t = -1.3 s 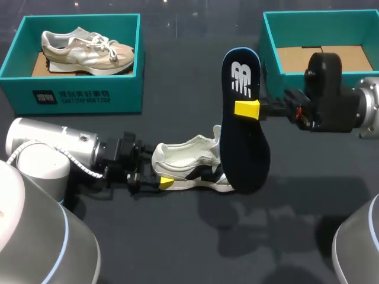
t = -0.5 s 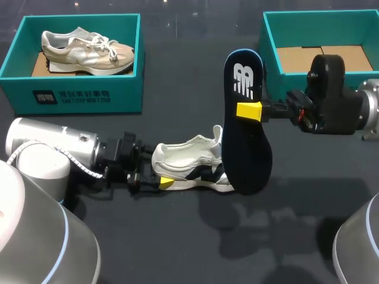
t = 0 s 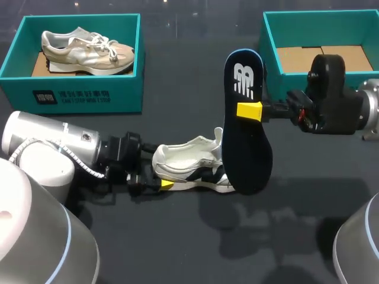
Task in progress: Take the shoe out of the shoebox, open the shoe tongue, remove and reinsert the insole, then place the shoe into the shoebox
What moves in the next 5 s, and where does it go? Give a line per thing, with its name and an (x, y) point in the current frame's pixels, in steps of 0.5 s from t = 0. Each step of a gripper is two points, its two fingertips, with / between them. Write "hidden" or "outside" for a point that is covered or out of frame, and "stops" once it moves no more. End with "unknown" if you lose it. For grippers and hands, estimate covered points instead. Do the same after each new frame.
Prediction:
robot's left gripper: (172, 159)/(172, 184) (162, 146)/(162, 173) (164, 146)/(162, 174) (163, 141)/(159, 171) (168, 138)/(162, 167) (182, 128)/(174, 158) (202, 125)/(195, 153) (205, 137)/(200, 158) (201, 152)/(200, 154) (204, 147)/(203, 148) (200, 144)/(199, 145)

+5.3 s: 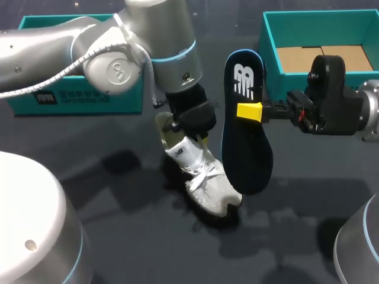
white sneaker: (200, 167) (198, 173) (195, 179) (197, 183) (200, 184) stops
black and blue insole: (245, 125) (245, 125) (245, 125) (245, 125) (245, 125) (245, 125) (245, 125) (245, 125) (245, 125) (248, 120) (256, 101)
robot's left gripper: (201, 148)/(200, 148) (203, 162)/(201, 162) (202, 165)/(200, 165) (206, 168)/(205, 168) (214, 171)/(209, 172) (236, 144)/(207, 151) (222, 122)/(193, 136) (221, 86)/(199, 110) (218, 80)/(203, 108) (214, 67)/(204, 95) (210, 66)/(200, 93)
robot's right gripper: (236, 110)/(236, 109) (236, 110)/(236, 109) (236, 110)/(236, 109) (236, 110)/(236, 109) (236, 110)/(236, 109) (236, 110)/(236, 109) (236, 110)/(236, 109) (236, 110)/(236, 109) (236, 110)/(236, 109) (240, 104)/(240, 103) (247, 80)/(247, 80)

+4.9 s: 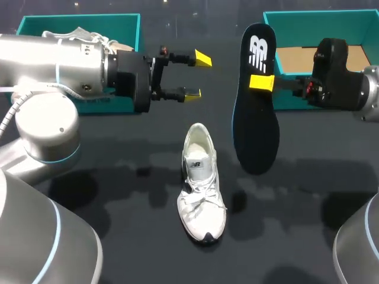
black and blue insole: (256, 102) (253, 97) (249, 92) (245, 88) (238, 87) (231, 88) (228, 88) (229, 89) (216, 92) (197, 87) (191, 73)
robot's left gripper: (210, 66)/(201, 93) (209, 66)/(200, 94) (211, 62)/(204, 90) (216, 64)/(209, 93) (226, 62)/(219, 92) (228, 73)/(224, 84) (231, 77)/(229, 84) (231, 80)/(230, 82) (217, 88)/(216, 90) (200, 86)/(200, 88) (197, 79)/(197, 81)
robot's right gripper: (249, 82)/(249, 81) (250, 62)/(249, 63) (246, 57)/(245, 58) (236, 60)/(236, 62) (224, 56)/(224, 58) (221, 59)/(221, 61) (218, 60)/(218, 62) (219, 59)/(219, 65) (234, 54)/(230, 79) stops

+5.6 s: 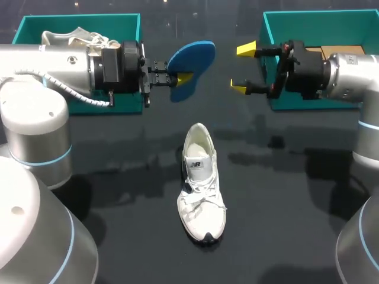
black and blue insole: (190, 68) (189, 72) (186, 68) (184, 70) (184, 83) (187, 87) (190, 91) stops
robot's left gripper: (191, 74)/(192, 76) (191, 77)/(191, 79) (188, 71)/(188, 72) (188, 67)/(188, 67) (187, 75)/(187, 74) (188, 81)/(188, 79) (192, 83)/(192, 82) stops
robot's right gripper: (236, 53)/(231, 81) (236, 53)/(231, 81) (236, 53)/(231, 81) (236, 53)/(231, 81) (236, 53)/(231, 81) (234, 51)/(236, 79) (236, 36)/(249, 66) (220, 26)/(246, 53) (198, 40)/(236, 56) (177, 52)/(220, 59) (163, 57)/(206, 60)

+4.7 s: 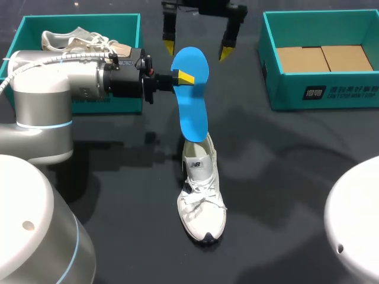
black and blue insole: (192, 93) (192, 93) (192, 93) (192, 93) (192, 93) (191, 91) (187, 80) (184, 69) (183, 64) (180, 73) (178, 81)
robot's left gripper: (194, 83)/(194, 82) (194, 83)/(194, 82) (194, 83)/(194, 82) (194, 83)/(194, 82) (194, 83)/(194, 82) (194, 83)/(194, 82) (189, 73)/(189, 72) (187, 69)/(188, 69) (187, 70)/(187, 71) (183, 81)/(183, 83) (182, 84)/(182, 86)
robot's right gripper: (171, 56)/(214, 60) (168, 56)/(211, 61) (202, 60)/(243, 73) (225, 68)/(257, 88) (230, 68)/(250, 97) (233, 67)/(241, 99) (233, 69)/(238, 101) stops

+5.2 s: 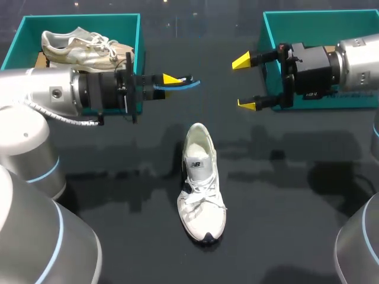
black and blue insole: (177, 84) (180, 91) (181, 90) (188, 83) (195, 82) (199, 82) (202, 83) (208, 81) (215, 77) (219, 76) (215, 78)
robot's left gripper: (181, 85)/(181, 87) (182, 90)/(182, 92) (183, 88)/(183, 90) (191, 80)/(191, 82) (198, 80)/(198, 82) (203, 80)/(203, 82) (205, 80)/(205, 82) (188, 74)/(187, 95) (175, 65)/(169, 101) (170, 67)/(166, 103) (171, 77)/(169, 110)
robot's right gripper: (232, 68)/(237, 101) (232, 69)/(237, 101) (231, 68)/(236, 101) (216, 78)/(220, 107) (210, 80)/(215, 108) (200, 84)/(203, 101) (201, 90)/(202, 92) (207, 89)/(207, 91) (210, 89)/(210, 91) (217, 85)/(218, 86) (215, 86)/(215, 87)

